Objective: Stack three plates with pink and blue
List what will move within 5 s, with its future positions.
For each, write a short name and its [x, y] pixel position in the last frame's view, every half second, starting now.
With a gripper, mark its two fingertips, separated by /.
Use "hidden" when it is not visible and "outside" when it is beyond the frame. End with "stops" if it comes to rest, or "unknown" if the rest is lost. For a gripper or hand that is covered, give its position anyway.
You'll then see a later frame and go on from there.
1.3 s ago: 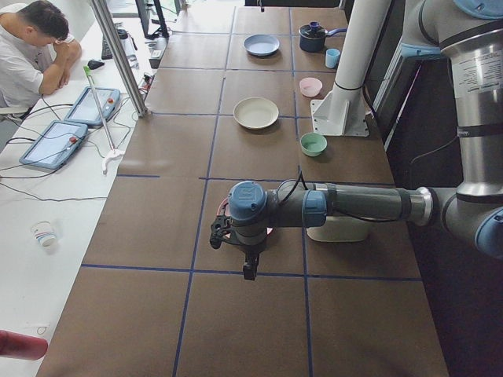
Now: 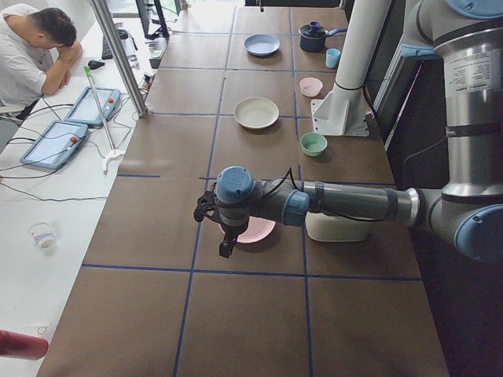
pink plate: [247, 217] [247, 217] [247, 217] [247, 217] [244, 187] [241, 155] [239, 122] [250, 108] [255, 107] [256, 110] [256, 112]
robot's left gripper: [229, 253]/[240, 228] [235, 252]/[240, 228] [240, 255]/[243, 233] [242, 251]/[244, 235] [247, 236]/[248, 233] [233, 199]/[233, 197] [232, 145]/[232, 144] [248, 123]/[248, 122] [253, 126]/[253, 116] [233, 148]/[236, 129] [217, 196]/[225, 177]

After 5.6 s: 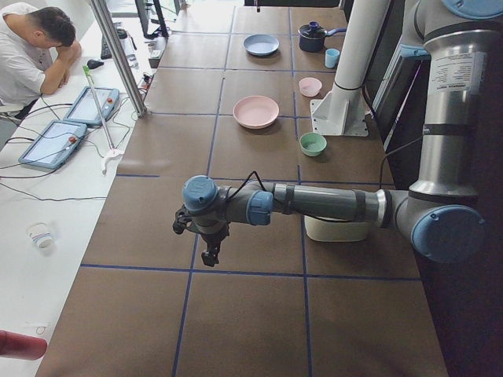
blue plate: [262, 44] [262, 44] [262, 44] [261, 44] [261, 45] [257, 52] [251, 59] [249, 69] [252, 88] [255, 106] [256, 110]
robot's left gripper: [217, 261]/[227, 236] [239, 285]/[245, 256] [239, 283]/[245, 254] stops
robot's right gripper: [257, 10]/[254, 5] [256, 16]/[255, 10] [256, 31]/[257, 26] [258, 37]/[258, 33] [258, 36]/[258, 36] [259, 36]/[259, 36] [251, 39]/[252, 39] [249, 64]/[250, 64] [255, 86]/[255, 85] [258, 91]/[258, 89] [245, 75]/[248, 69]

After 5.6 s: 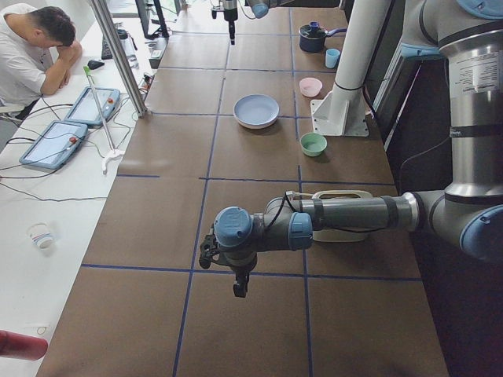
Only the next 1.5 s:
robot's right gripper: [232, 34]/[230, 27] [248, 9]/[245, 3] [257, 6]/outside [258, 6]/outside

